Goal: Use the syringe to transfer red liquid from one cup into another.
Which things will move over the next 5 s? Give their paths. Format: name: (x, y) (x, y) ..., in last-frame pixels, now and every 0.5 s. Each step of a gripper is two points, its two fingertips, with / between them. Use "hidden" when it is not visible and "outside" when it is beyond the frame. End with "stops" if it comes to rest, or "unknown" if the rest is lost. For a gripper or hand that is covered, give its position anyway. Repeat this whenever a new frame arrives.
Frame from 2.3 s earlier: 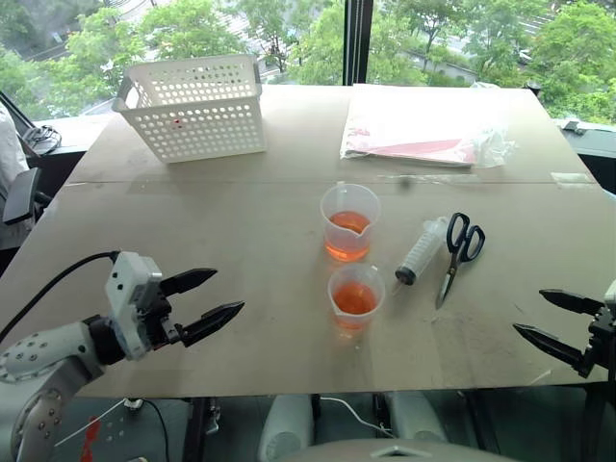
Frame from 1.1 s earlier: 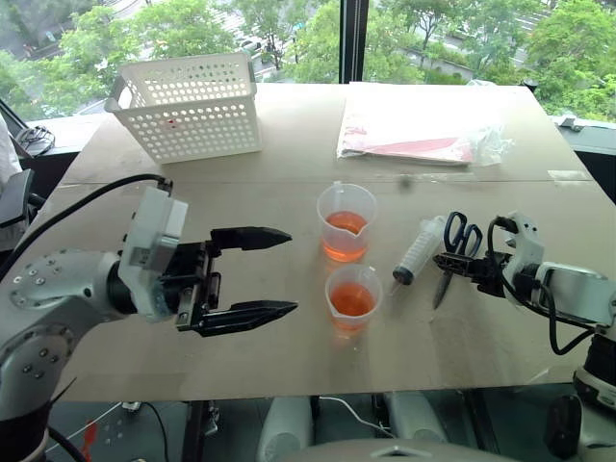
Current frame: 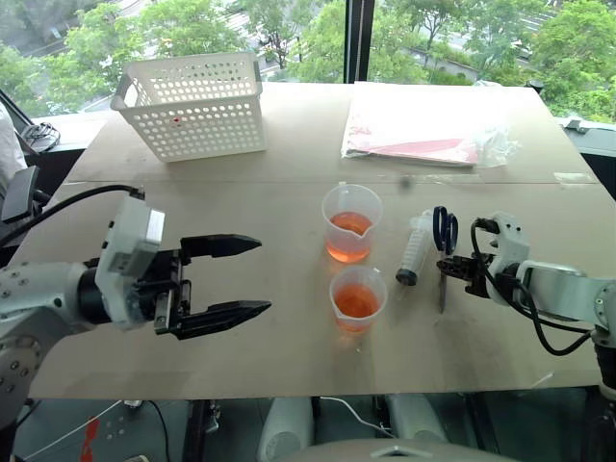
dark blue-handled scissors: (445, 252) (500, 251) (513, 252) (508, 254) (509, 255) hidden (507, 255) stops
clear plastic syringe: (416, 249) (415, 248) (411, 246) (411, 246) (415, 248) (447, 261) (466, 277) (441, 198) (393, 130) (350, 176) (339, 180)
left gripper: (262, 244)/(271, 304) (278, 220)/(292, 274) (290, 214)/(306, 264) (288, 212)/(307, 261) (286, 211)/(307, 259) (285, 215)/(308, 262) (284, 213)/(307, 261) (263, 197)/(291, 238) (239, 156)/(274, 191) (246, 104)/(285, 142) (270, 96)/(303, 135)
right gripper: (443, 260)/(437, 264) (502, 257)/(496, 262) (502, 251)/(496, 255) (445, 238)/(439, 242) (407, 234)/(401, 238) (443, 250)/(432, 261) (467, 260)/(448, 280) (449, 179)/(418, 202) (406, 114)/(370, 132) (363, 162)/(331, 173) (350, 163)/(321, 177)

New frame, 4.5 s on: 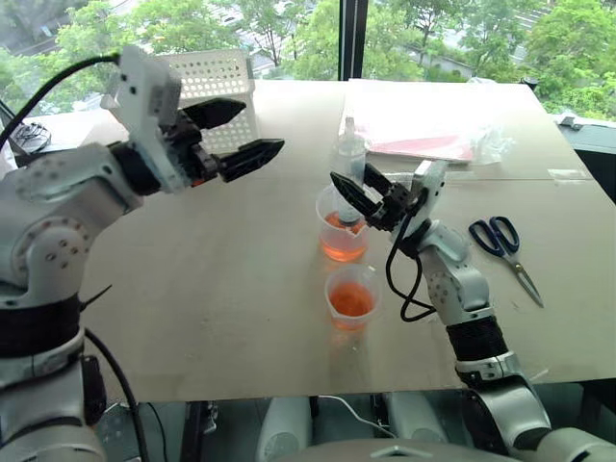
clear plastic syringe: (350, 176) (339, 180) (331, 182) (327, 182) (326, 181) (327, 179) (327, 177) (327, 175) (318, 174) (318, 144) (337, 114)
left gripper: (246, 104)/(285, 142) (270, 96)/(303, 135) (280, 94)/(311, 133) (284, 100)/(311, 139) (291, 106)/(312, 142) (300, 111)/(313, 136) (308, 116)/(315, 130) (311, 116)/(315, 126) (297, 101)/(309, 119) (277, 93)/(299, 114) (268, 90)/(293, 106)
right gripper: (363, 162)/(331, 173) (350, 163)/(321, 177) (341, 165)/(313, 181) (336, 166)/(309, 182) (334, 166)/(308, 184) (334, 167)/(309, 185) (335, 168)/(311, 185) (335, 168)/(312, 186) (326, 168)/(301, 186) (328, 139)/(299, 156) (349, 110)/(316, 122)

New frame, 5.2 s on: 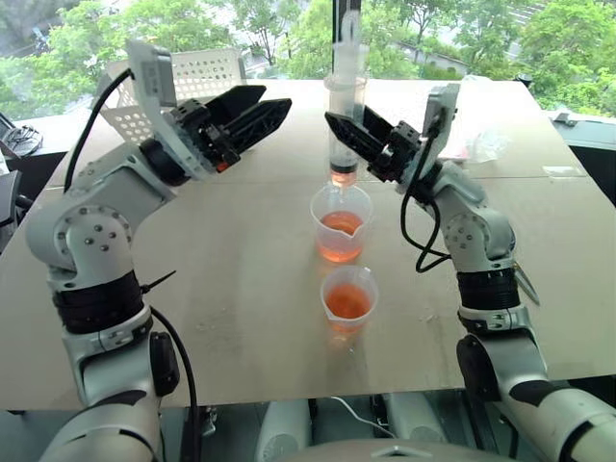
clear plastic syringe: (346, 106) (359, 181) (351, 222) (340, 231) (340, 230) (340, 229) (344, 236) (345, 243) (346, 235) (407, 135) (441, 176)
left gripper: (267, 88)/(292, 101) (283, 105)/(305, 121) (301, 119)/(320, 147) (316, 131)/(329, 173) (330, 142)/(337, 174) (342, 158)/(346, 168) (346, 176)/(348, 186) (346, 186)/(347, 195) (350, 177)/(345, 198) (282, 57)/(295, 68) (268, 108)/(285, 124)
right gripper: (359, 103)/(325, 114) (371, 185)/(338, 203) (362, 217)/(333, 242) (350, 221)/(322, 247) (350, 221)/(322, 247) (348, 219)/(321, 245) (353, 223)/(326, 251) (353, 226)/(326, 254) (356, 218)/(328, 245) (420, 117)/(384, 134) (458, 157)/(426, 177)

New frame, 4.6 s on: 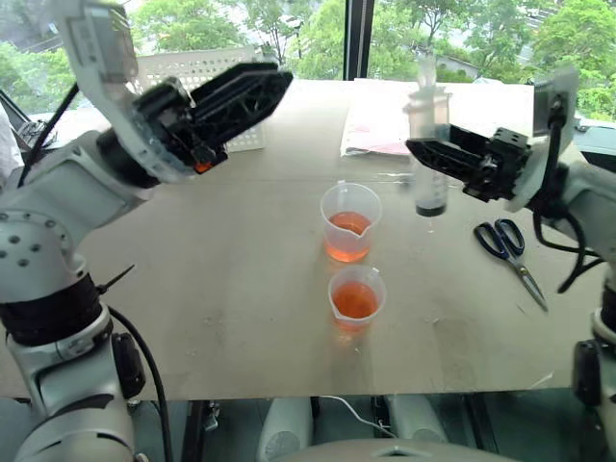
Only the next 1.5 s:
clear plastic syringe: (429, 142) (443, 185) (457, 229) (471, 263)
left gripper: (278, 64)/(293, 75) (265, 119)/(284, 136) (252, 174)/(275, 197) (223, 230)/(251, 248)
right gripper: (440, 124)/(405, 142) (463, 165)/(432, 186) (485, 205)/(458, 229) (526, 246)/(500, 278)

